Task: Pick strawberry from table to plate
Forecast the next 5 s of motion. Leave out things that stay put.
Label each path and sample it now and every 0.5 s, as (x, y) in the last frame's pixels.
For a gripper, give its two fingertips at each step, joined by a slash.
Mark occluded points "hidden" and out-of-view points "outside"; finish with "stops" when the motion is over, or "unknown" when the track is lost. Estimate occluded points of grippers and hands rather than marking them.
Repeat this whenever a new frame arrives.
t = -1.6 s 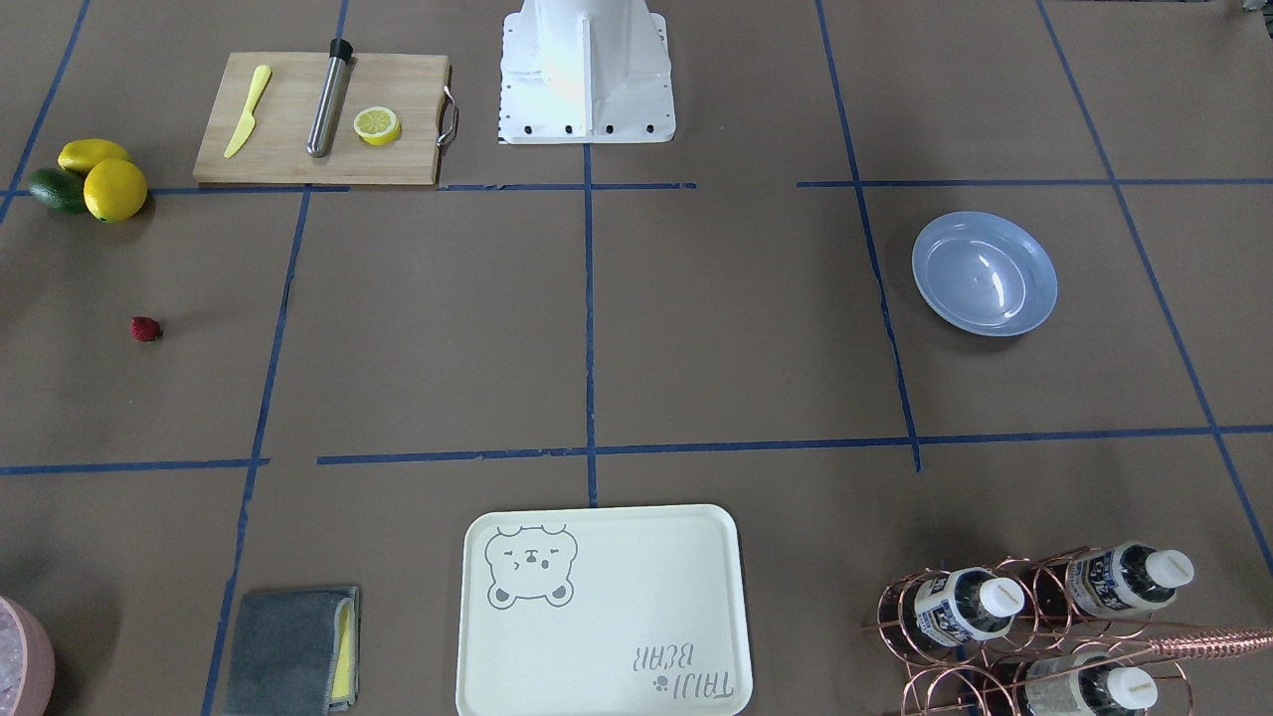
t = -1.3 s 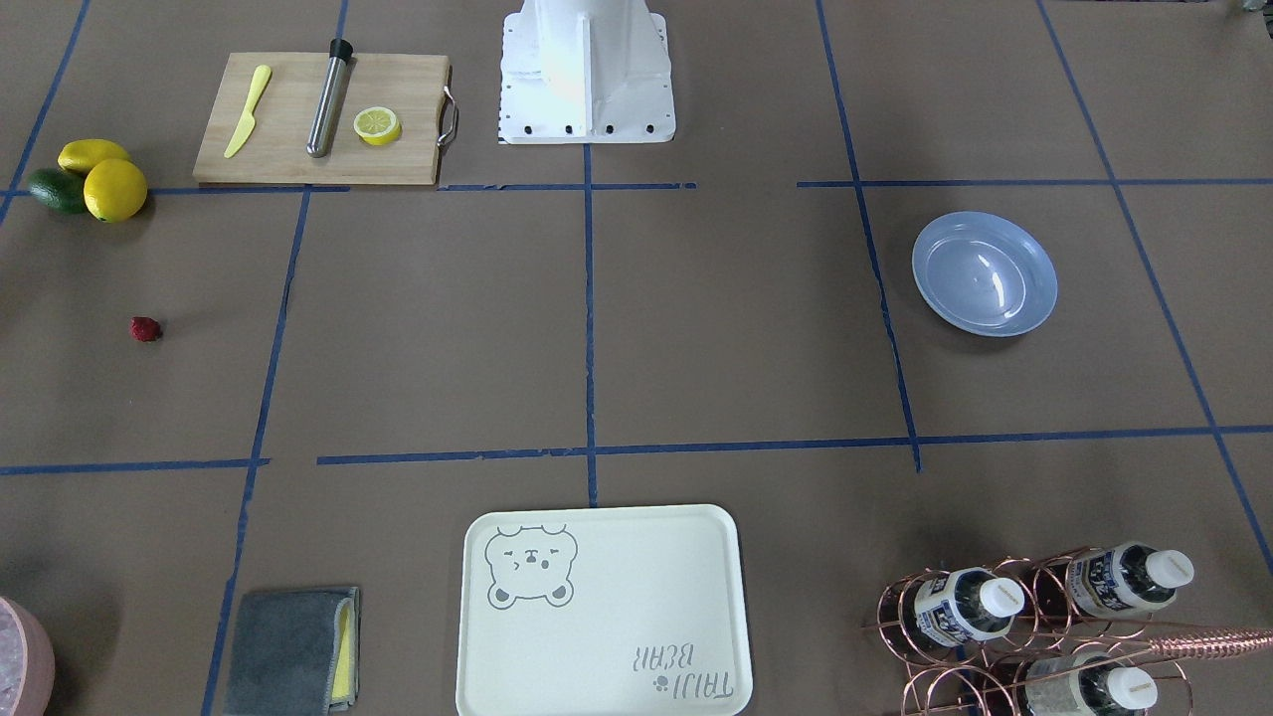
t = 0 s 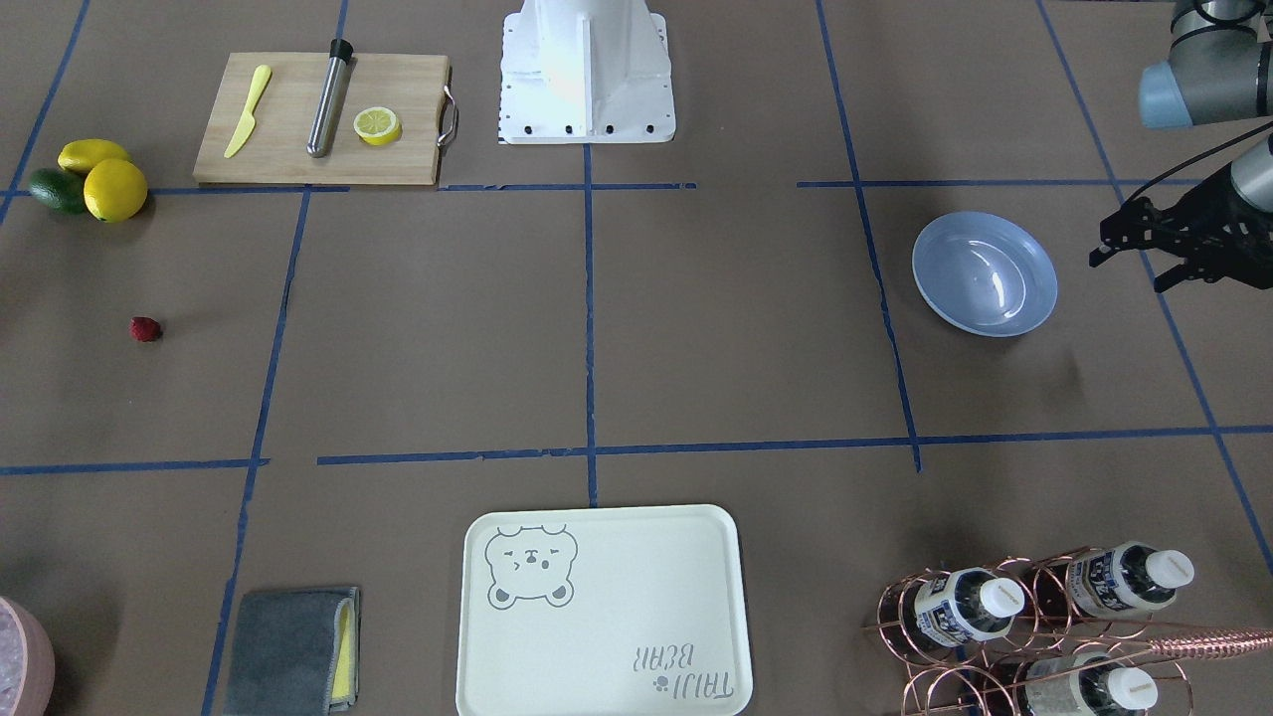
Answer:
blue plate: (985, 274) (985, 274) (985, 274) (985, 274) (978, 277) (942, 292) (780, 297) (610, 299) (598, 304) stops
robot's left gripper: (1155, 285)/(1094, 261) (1096, 296)/(1038, 272) (1084, 300)/(1028, 278) (1075, 302)/(1026, 284) (1049, 297)/(1032, 291) (995, 312)/(991, 311) (798, 314)/(795, 314) (669, 307)/(666, 306) (659, 307)/(656, 306) (674, 320)/(639, 313) (705, 314)/(645, 299)
robot's right gripper: outside outside outside outside outside outside outside outside outside outside (128, 245)/(49, 253)

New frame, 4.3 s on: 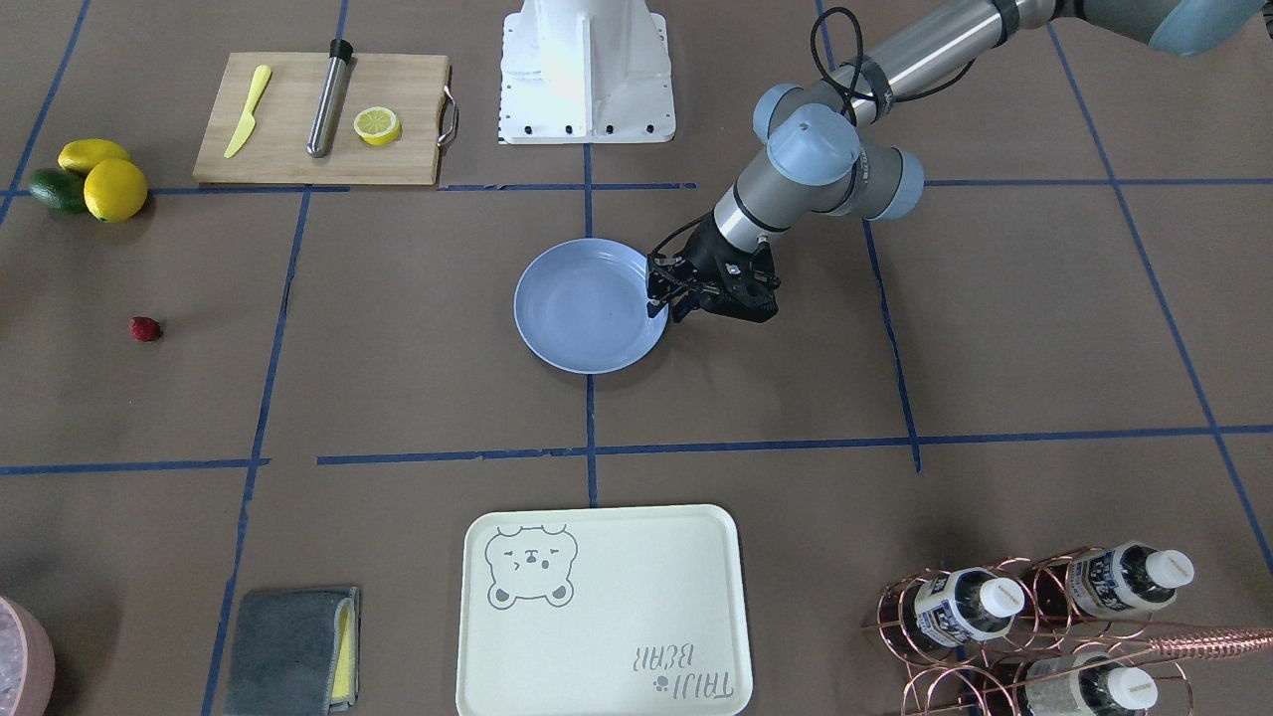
small red strawberry: (145, 328) (145, 328) (145, 328) (145, 328) (145, 328) (146, 328) (150, 327) (244, 313) (417, 289) (494, 293) (571, 297)
robot's left gripper: (664, 316)/(652, 314) (691, 314)/(634, 300) (728, 317)/(669, 304) (736, 318)/(678, 306) (736, 318)/(678, 307) (736, 318)/(678, 307) (736, 318)/(677, 307) (734, 317)/(675, 306) (735, 315)/(676, 302) (763, 306)/(705, 294) (772, 304)/(714, 293)
robot's right gripper: outside (59, 226)/outside (168, 274)/(92, 280) (174, 307)/(100, 309) (181, 325)/(108, 326) (179, 328)/(115, 329) (166, 332)/(132, 333) (211, 322)/(186, 323) (438, 294)/(416, 293) (587, 299)/(566, 296) (604, 306)/(583, 302)

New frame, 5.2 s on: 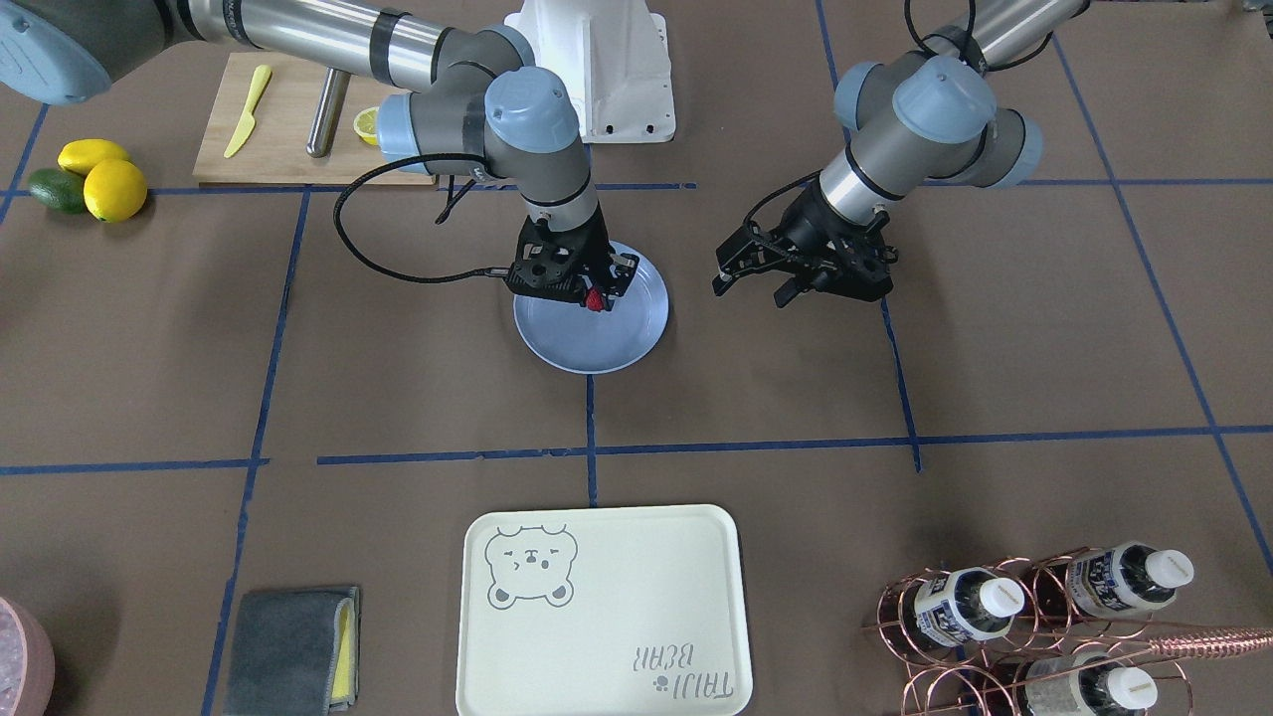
robot's left gripper: (772, 304)/(714, 293) (772, 305)/(715, 294) (772, 304)/(714, 294) (771, 304)/(714, 294) (775, 305)/(718, 295) (828, 315)/(771, 306) (1012, 293)/(947, 278) (1185, 264)/(1110, 242) outside/(1265, 222) outside outside
robot's right gripper: (603, 306)/(582, 303) (602, 308)/(582, 305) (596, 310)/(576, 307) (601, 311)/(568, 305) (600, 301)/(539, 292) (469, 299)/(404, 291) (215, 311)/(136, 311) outside outside outside outside

